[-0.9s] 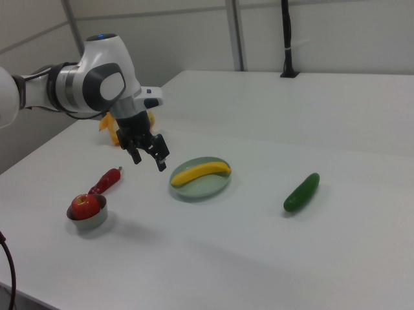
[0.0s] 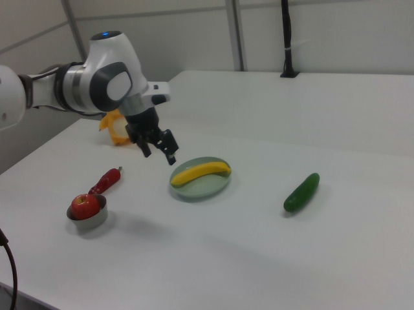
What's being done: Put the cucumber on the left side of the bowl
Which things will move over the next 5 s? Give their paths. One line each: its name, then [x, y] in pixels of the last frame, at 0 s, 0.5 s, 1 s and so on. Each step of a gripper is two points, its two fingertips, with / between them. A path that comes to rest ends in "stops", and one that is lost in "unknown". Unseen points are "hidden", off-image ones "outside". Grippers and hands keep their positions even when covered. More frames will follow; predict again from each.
green cucumber: [302, 192] [302, 192] [302, 192] [302, 192] [305, 191] [307, 189] [295, 178] [252, 160] [194, 155] [145, 163] [96, 172]
gripper: [173, 163]/[151, 156] [242, 161]/[219, 151] [291, 171]/[268, 161] [318, 183]/[294, 175] [323, 194]/[299, 190] [319, 199]/[306, 198] [311, 181]/[298, 179] [262, 165]/[251, 159] [199, 161]/[188, 155] [134, 160]/[124, 155] [87, 175]/[77, 171]

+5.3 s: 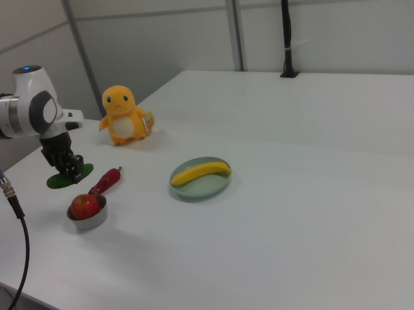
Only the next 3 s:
green cucumber: [70, 176] [67, 191] [53, 199] [40, 207] [48, 208] [53, 208] [49, 208]
gripper: [78, 182]/[67, 178] [75, 196]/[64, 192] [78, 195]/[59, 190] [82, 186]/[61, 180] [104, 170]/[84, 164] [166, 163]/[145, 158] [181, 160]/[160, 153]

